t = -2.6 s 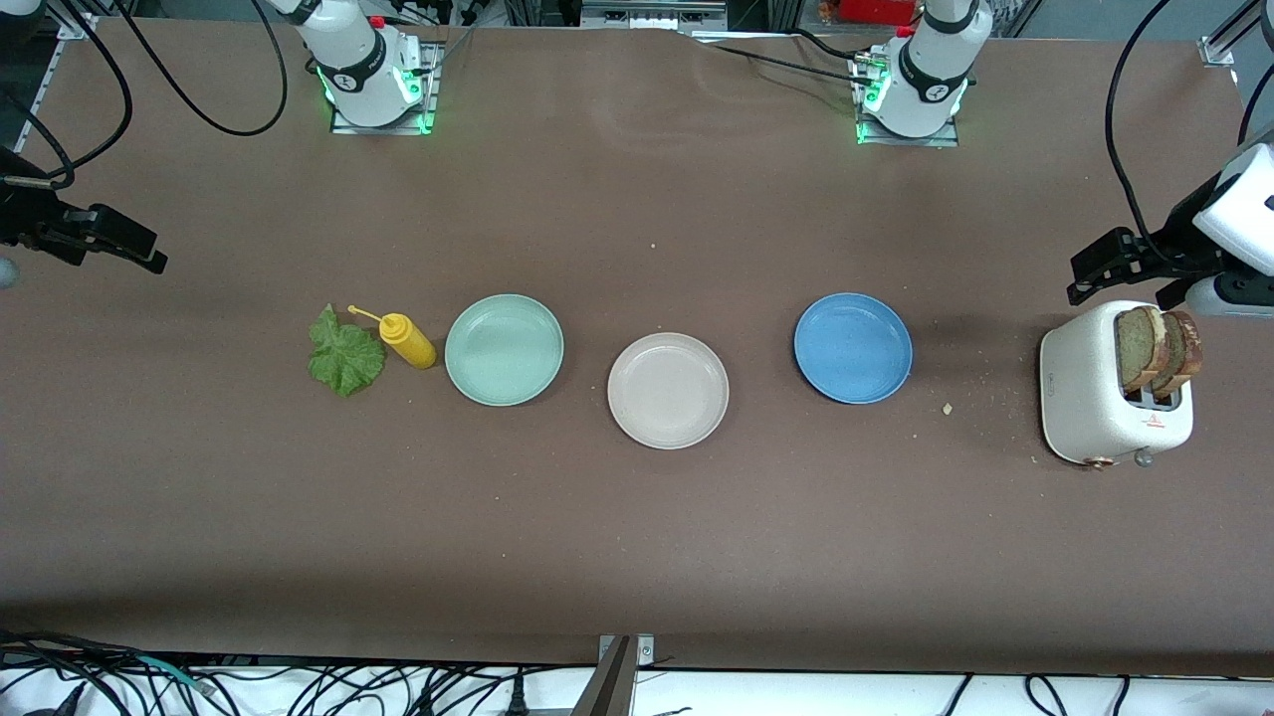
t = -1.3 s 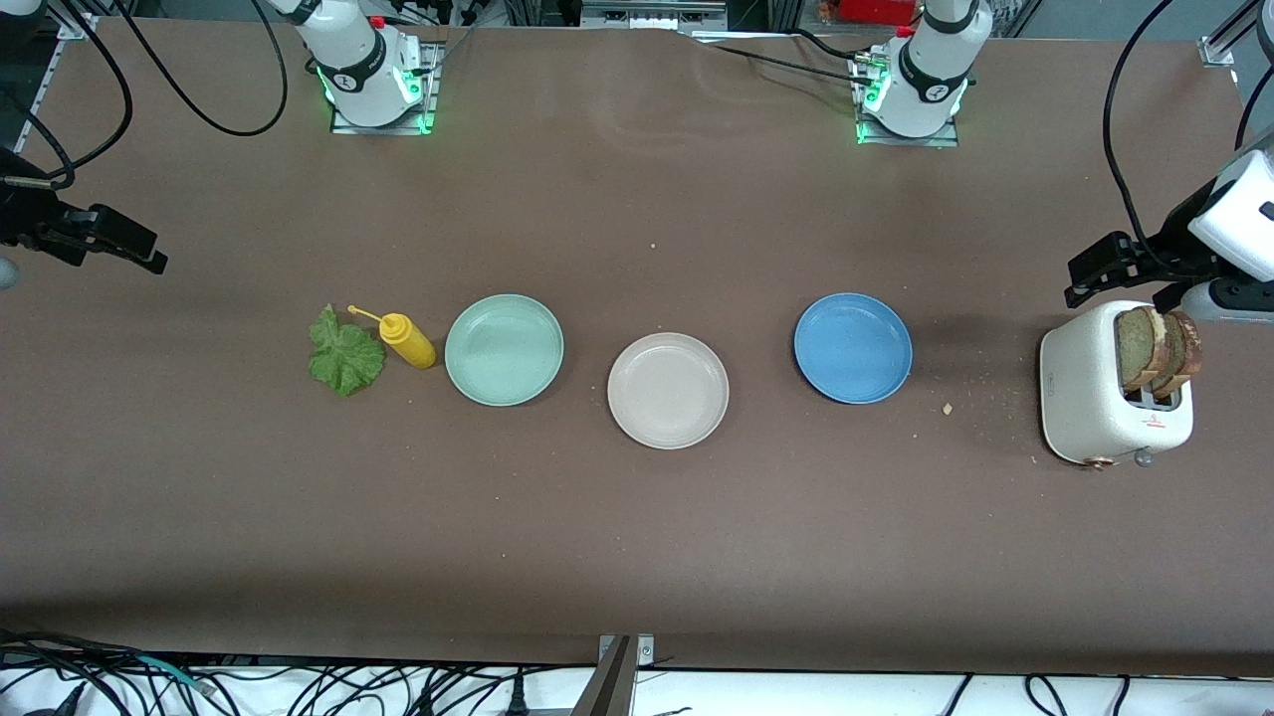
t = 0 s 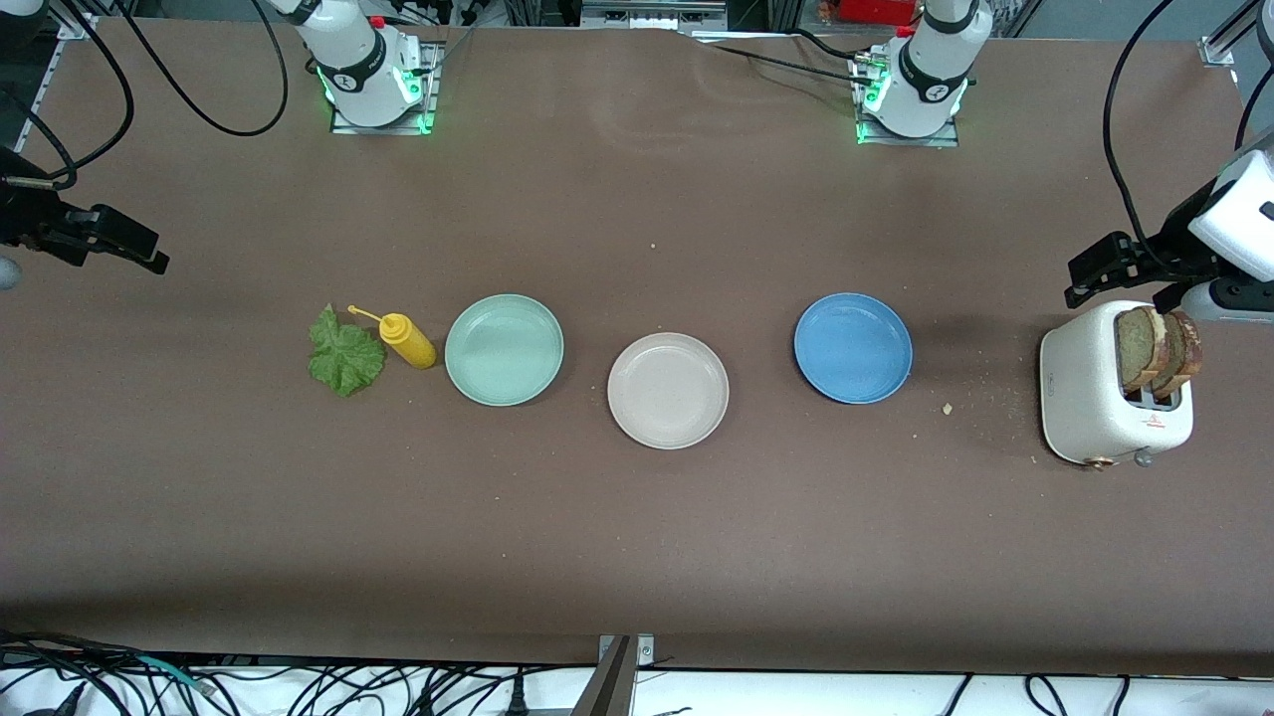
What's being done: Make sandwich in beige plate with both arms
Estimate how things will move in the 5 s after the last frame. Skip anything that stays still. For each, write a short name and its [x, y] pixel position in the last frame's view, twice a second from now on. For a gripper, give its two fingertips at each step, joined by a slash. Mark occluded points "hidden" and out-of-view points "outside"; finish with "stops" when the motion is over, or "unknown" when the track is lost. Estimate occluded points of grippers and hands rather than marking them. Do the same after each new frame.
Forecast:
robot's left gripper: [1070, 300]/[1152, 305] [1070, 300]/[1152, 305] [1070, 300]/[1152, 305] [1070, 300]/[1152, 305] [1070, 300]/[1151, 305] [1070, 300]/[1151, 305] [1069, 300]/[1151, 305] [1081, 320]/[1159, 323] [1102, 338]/[1175, 344] [1114, 335]/[1182, 342] [1115, 330]/[1181, 337]

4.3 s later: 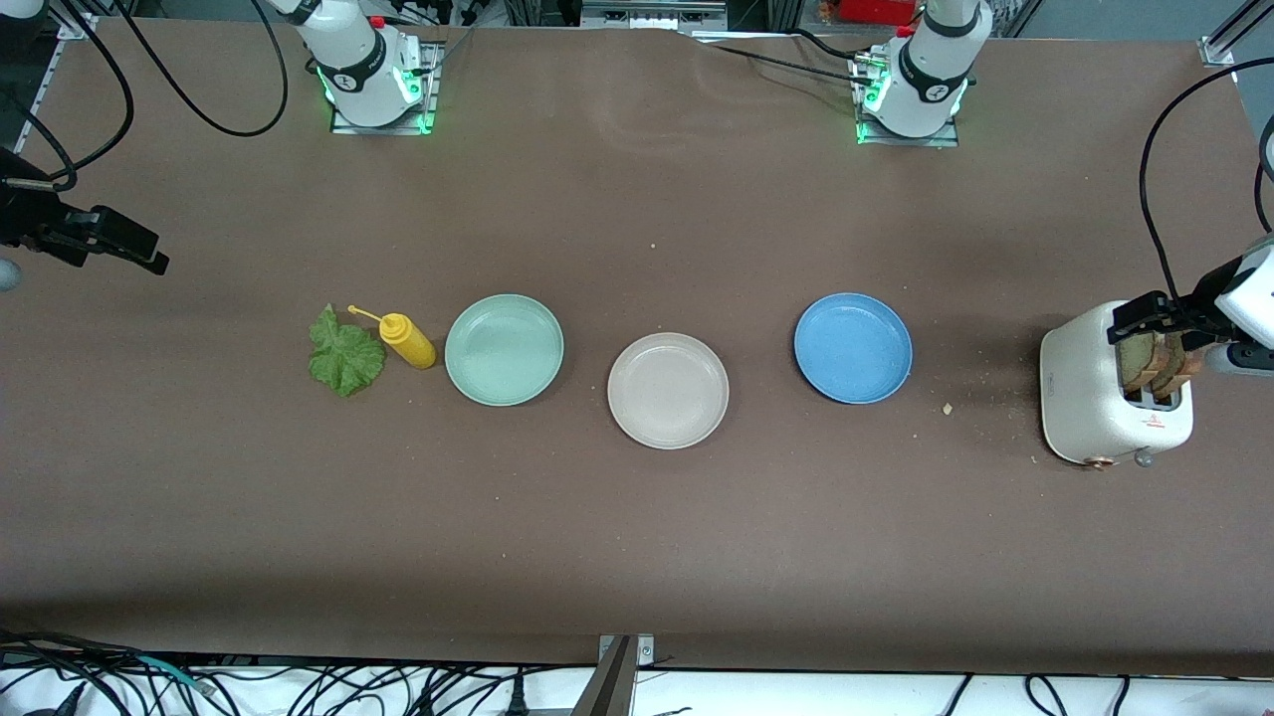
light brown bread slice: [1135, 352] [1135, 352] [1135, 352] [1135, 352] [1135, 352] [1135, 352] [1133, 354] [1139, 353] [1137, 349] [1096, 341] [949, 331]
robot's left gripper: [1112, 337]/[1181, 343] [1116, 331]/[1182, 338] [1109, 333]/[1174, 340] [1112, 336]/[1177, 341] [1108, 342]/[1171, 348] [1114, 348]/[1160, 351] [1130, 351]/[1145, 352] [1143, 351]/[1149, 351] [1173, 344]/[1179, 345] [1114, 336]/[1120, 337] [968, 330]/[972, 333]

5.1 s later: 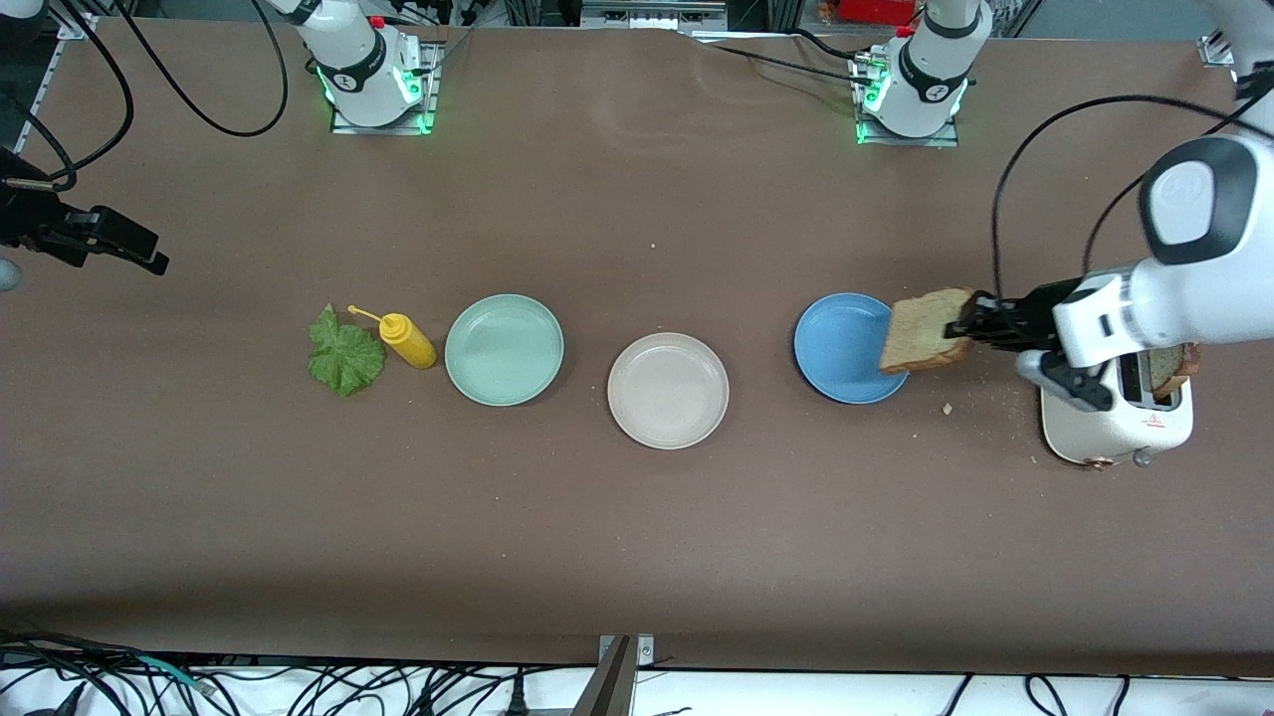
light brown bread slice: [928, 330] [829, 330] [796, 343] [765, 357] [708, 376] [665, 381] [665, 384] [672, 387] stops
robot's left gripper: [946, 331]/[950, 333] [847, 334]/[850, 336] [793, 341]/[795, 342] [783, 365]/[785, 365] [723, 385]/[725, 384] [676, 385]/[679, 385] [679, 384]/[681, 383] [679, 383]/[693, 386] [699, 395]/[726, 401] [728, 407]/[756, 413] [797, 404]/[832, 412]
robot's right gripper: [86, 260]/[160, 267] [86, 260]/[160, 267] [86, 260]/[160, 267] [87, 260]/[161, 267] [87, 260]/[161, 267] [86, 260]/[160, 267] [86, 260]/[160, 267] [86, 260]/[160, 267] [85, 260]/[160, 268] [84, 261]/[159, 269] [106, 276]/[178, 282]

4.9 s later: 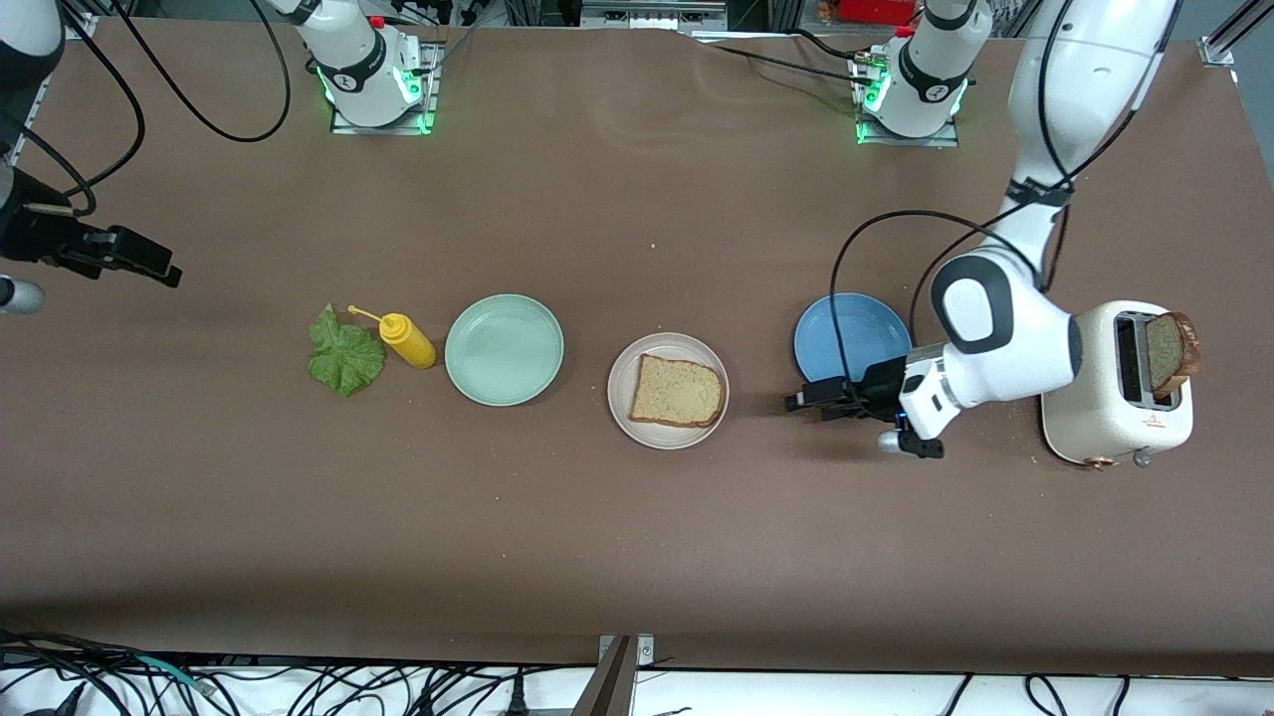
robot's left gripper: [785, 405]/[817, 414] [857, 388]/[903, 398] [966, 355]/[1024, 366] [1051, 336]/[1115, 342] [1079, 303]/[1148, 311] [1099, 291]/[1169, 296] [1103, 280]/[1175, 284] [1100, 281]/[1172, 282] [1078, 279]/[1153, 284] stops
robot's right gripper: [101, 271]/[173, 279] [131, 279]/[201, 280] [136, 302]/[206, 292] [171, 342]/[224, 307] [224, 361]/[259, 311] [275, 379]/[295, 325] [334, 366]/[343, 313] [370, 359]/[377, 309] [407, 361]/[412, 311] [417, 352]/[419, 325] [405, 358]/[405, 343]

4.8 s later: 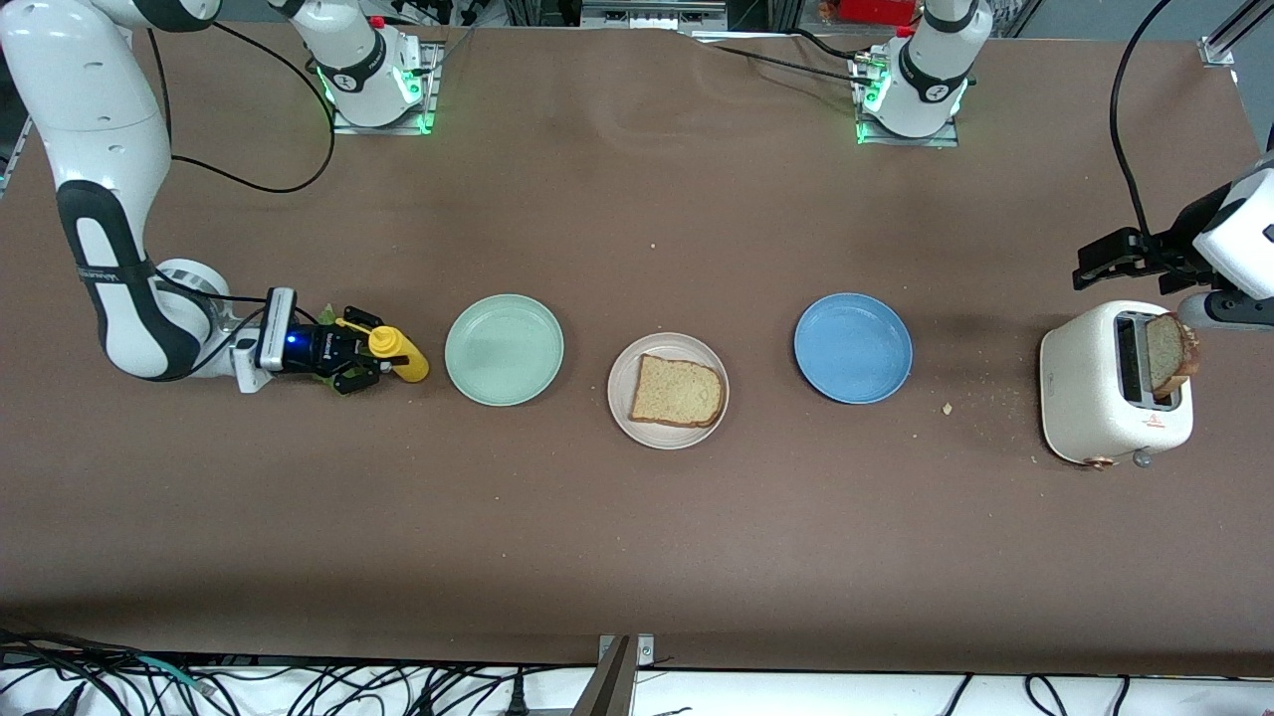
yellow mustard bottle: [396, 352] [428, 370] [459, 388] [489, 391] [515, 368] [537, 352] [557, 342] [577, 332] [562, 343] [538, 360] [510, 371]
robot's left gripper: [1077, 280]/[1157, 285] [1078, 281]/[1158, 286] [1076, 284]/[1156, 289] [1076, 285]/[1156, 289] [1076, 285]/[1155, 290] [1075, 286]/[1154, 291] [1074, 287]/[1153, 292] [1075, 290]/[1154, 295] [1075, 290]/[1155, 295] [1103, 302]/[1186, 307] [1128, 308]/[1209, 314]
robot's right gripper: [409, 358]/[410, 340] [411, 371]/[411, 365] [460, 394]/[460, 389] [496, 400]/[497, 395] [525, 383]/[528, 378] [564, 359]/[566, 356] [586, 342]/[586, 339] [587, 344]/[588, 340] [571, 356]/[572, 352] [520, 367]/[523, 362] [494, 378]/[496, 373]

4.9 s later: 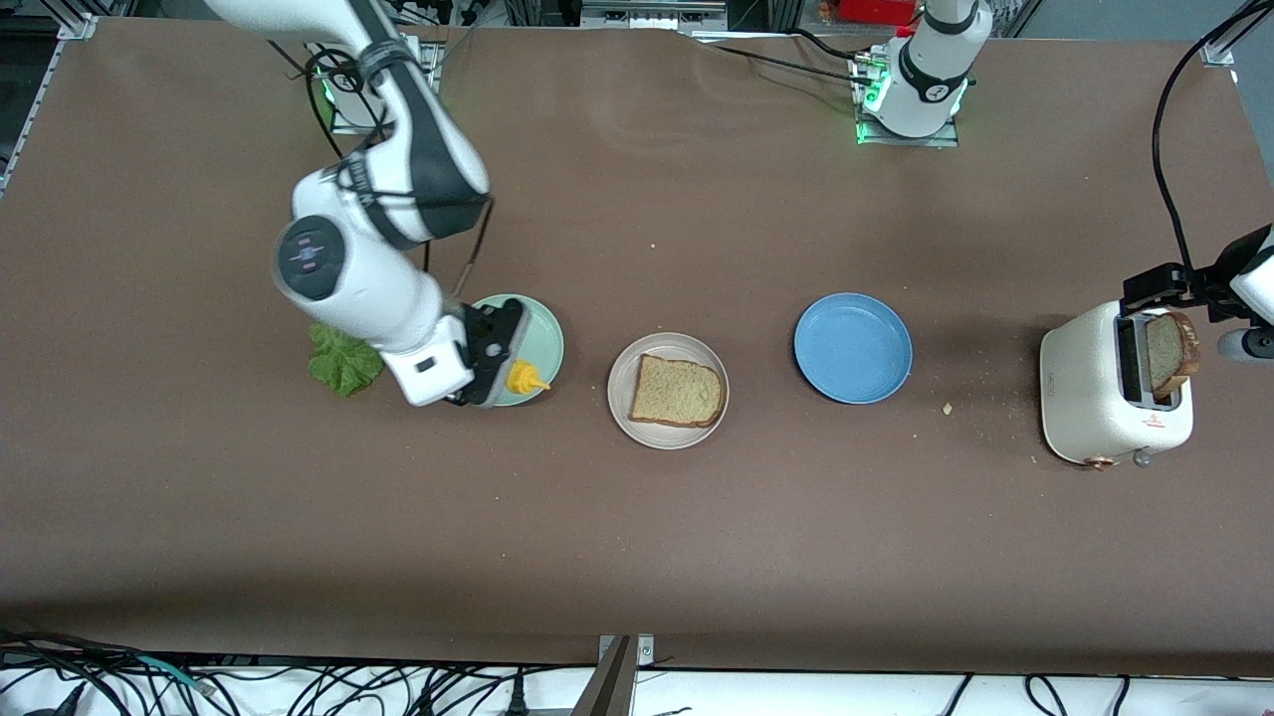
yellow mustard bottle: [517, 374] [468, 356] [418, 338] [381, 324] [395, 326] [401, 329] stops
robot's left gripper: [1125, 308]/[1207, 313] [1147, 319]/[1227, 326] [1163, 330]/[1241, 338] [1160, 339]/[1235, 346] [1162, 347]/[1236, 352] [1161, 350]/[1233, 356] [1153, 353]/[1223, 358] [1154, 351]/[1221, 354] [1149, 355]/[1193, 357] [1168, 358]/[1176, 359] [1190, 361]/[1196, 361]
robot's right gripper: [501, 376]/[504, 371] [449, 370]/[450, 364] [406, 343]/[407, 338] [399, 324]/[400, 319] [412, 325]/[412, 321] [417, 330]/[417, 326] [409, 348]/[412, 320] [359, 364]/[361, 312] [328, 374]/[330, 320] [295, 378]/[304, 324] [262, 372]/[283, 326]

